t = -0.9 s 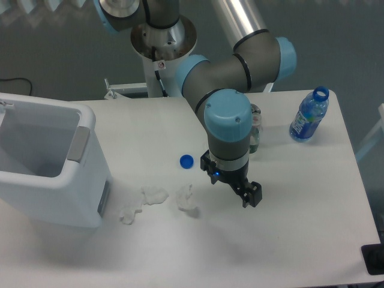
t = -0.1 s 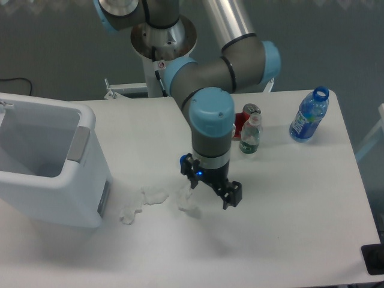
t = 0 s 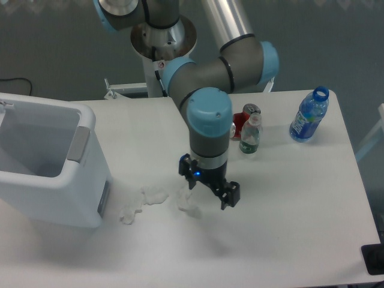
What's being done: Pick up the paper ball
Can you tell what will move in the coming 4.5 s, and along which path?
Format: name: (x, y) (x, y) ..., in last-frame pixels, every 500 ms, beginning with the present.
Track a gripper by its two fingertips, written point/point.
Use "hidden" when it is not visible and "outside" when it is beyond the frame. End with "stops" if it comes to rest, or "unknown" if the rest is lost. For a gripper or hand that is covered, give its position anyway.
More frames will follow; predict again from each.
crumpled white paper ball: (187, 200) (187, 200) (187, 200) (187, 200) (187, 200) (187, 200) (190, 198) (195, 195) (201, 193) (217, 192)
gripper: (221, 206)/(192, 187) (187, 209)/(160, 190) (184, 214)/(164, 189) (193, 210)/(176, 184) (191, 207)/(175, 182) (191, 208)/(176, 186) (185, 201)/(182, 196) (188, 205)/(186, 203) (205, 191)/(205, 191) (224, 193)/(224, 193)

